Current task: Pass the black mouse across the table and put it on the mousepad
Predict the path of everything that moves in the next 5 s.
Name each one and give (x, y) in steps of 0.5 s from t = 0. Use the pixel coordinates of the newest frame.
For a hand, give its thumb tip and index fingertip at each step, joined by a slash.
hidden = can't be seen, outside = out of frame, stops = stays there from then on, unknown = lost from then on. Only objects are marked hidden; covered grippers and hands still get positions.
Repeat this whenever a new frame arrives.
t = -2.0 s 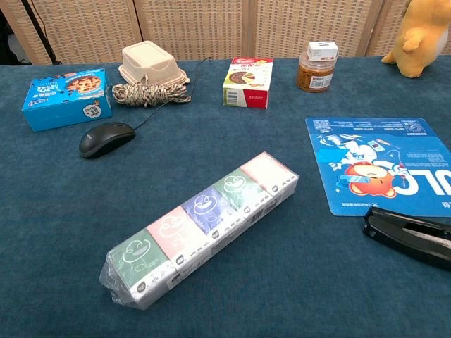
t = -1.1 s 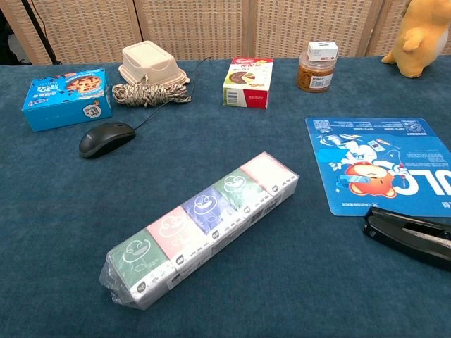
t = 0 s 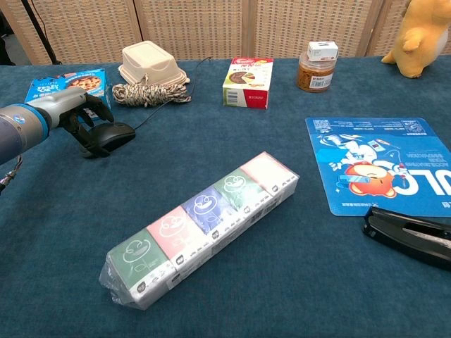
black wired mouse: (106, 139) (104, 141) (133, 133) (198, 127) (219, 148) (222, 154) stops
left robot hand: (108, 154)/(112, 120) (108, 150)/(109, 123) (137, 141)/(135, 116) (205, 136)/(202, 109) (227, 147)/(217, 94) (182, 118)/(175, 50) (58, 79)/(44, 14) outside outside outside outside
right robot hand: outside outside outside outside outside outside outside (420, 54)/(405, 0) (310, 131)/(263, 62) (251, 147)/(196, 93) (244, 149)/(187, 108)

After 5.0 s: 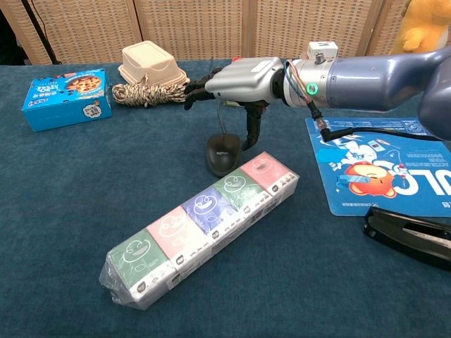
black wired mouse: (223, 154) (223, 154) (223, 154) (223, 154) (220, 131) (299, 90) (362, 115) (377, 142) (376, 149) (384, 152) (386, 153)
right robot hand: (244, 149)/(187, 108) (245, 163)/(191, 139) (247, 162)/(202, 153) (245, 163)/(206, 159) (237, 148)/(203, 138) (314, 110)/(280, 98) (379, 133)/(341, 122) (395, 158)/(357, 147) (394, 165)/(357, 155) (409, 164)/(354, 151) (420, 163)/(342, 140)

